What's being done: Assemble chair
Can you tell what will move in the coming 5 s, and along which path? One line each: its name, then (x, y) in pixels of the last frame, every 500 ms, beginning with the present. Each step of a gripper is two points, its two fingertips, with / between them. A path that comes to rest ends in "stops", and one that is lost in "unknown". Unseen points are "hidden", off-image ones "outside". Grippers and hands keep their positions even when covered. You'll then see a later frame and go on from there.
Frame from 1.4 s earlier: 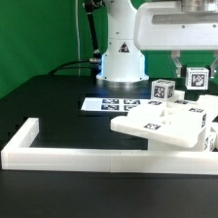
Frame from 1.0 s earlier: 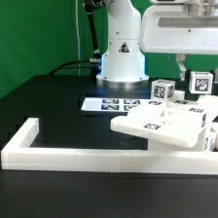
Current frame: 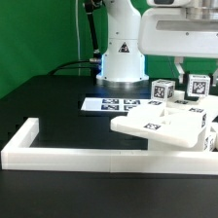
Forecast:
white tagged cube nut: (198, 86) (200, 88) (202, 89) (204, 92) stops
gripper: (188, 82)/(206, 84) (191, 83)/(209, 84) (194, 84)/(212, 86) (194, 89)/(212, 90) (194, 89)/(212, 90) (184, 88)/outside (184, 80)/outside (186, 78)/outside (184, 84)/outside (184, 91)/outside (194, 92)/(212, 94)

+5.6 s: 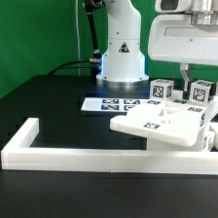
white tagged cube nut: (202, 92) (207, 93) (211, 94) (215, 95) (216, 95) (215, 95) (215, 95) (214, 95) (213, 95) (215, 96) (216, 96)
white chair assembly: (171, 121) (176, 122) (182, 124) (187, 125) (188, 125) (188, 125) (188, 125) (187, 125) (187, 124) (192, 125) (198, 126)
gripper: (194, 91)/(212, 94) (201, 92)/(215, 95) (206, 93)/(214, 95) (214, 94)/(214, 95) (211, 92)/(216, 94) (202, 92)/outside (194, 93)/outside (195, 93)/outside (201, 94)/outside (205, 93)/outside (212, 94)/(216, 96)

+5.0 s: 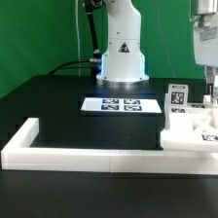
gripper: (212, 94)/(216, 96) (216, 94)/(216, 96) (216, 93)/(216, 97) (204, 92)/outside (197, 95)/outside (198, 95)/outside (212, 97)/(214, 97) (213, 97)/(213, 97) (196, 94)/outside (195, 93)/outside (199, 95)/outside

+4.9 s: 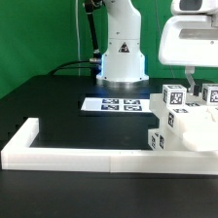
white chair assembly: (197, 125) (195, 125) (194, 125) (194, 125) (194, 125) (194, 125) (192, 125) (189, 124) stops
gripper: (199, 95)/outside (198, 96)/outside (191, 94)/outside (194, 95)/outside (204, 96)/outside (201, 96)/outside (202, 96)/(216, 98) (205, 96)/(215, 98) (199, 95)/outside (195, 96)/outside (197, 96)/outside

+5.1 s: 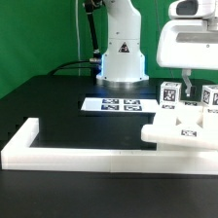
white tagged cube nut: (214, 96) (215, 96) (210, 96) (210, 96) (210, 96) (211, 96) (211, 96) (210, 102) (208, 112) stops
white chair assembly: (188, 124) (189, 124) (185, 124) (184, 123) (182, 123) (182, 123) (183, 123) (182, 132) (180, 147) stops
gripper: (195, 96)/outside (205, 97)/outside (203, 97)/outside (206, 97)/outside (208, 99)/(216, 101) (207, 99)/outside (197, 98)/outside (189, 97)/outside (184, 98)/outside (182, 84)/outside (168, 78)/(212, 79)

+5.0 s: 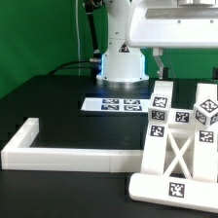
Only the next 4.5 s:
white tagged cube nut: (208, 112) (208, 110) (209, 102) (207, 103) (205, 102) (204, 100) (202, 105) (207, 95) (208, 98) (209, 104)
white chair assembly: (180, 147) (181, 145) (186, 137) (182, 139) (178, 137) (175, 133) (172, 139) (181, 127) (182, 131) (182, 138)
gripper: (168, 78)/(212, 79) (168, 88)/(209, 90) (163, 93)/(204, 96) (162, 93)/(203, 95) (157, 91)/(197, 93) (163, 92)/(203, 94) (159, 90)/(199, 92) (172, 90)/(211, 91) (177, 92)/(216, 93) (179, 90)/outside

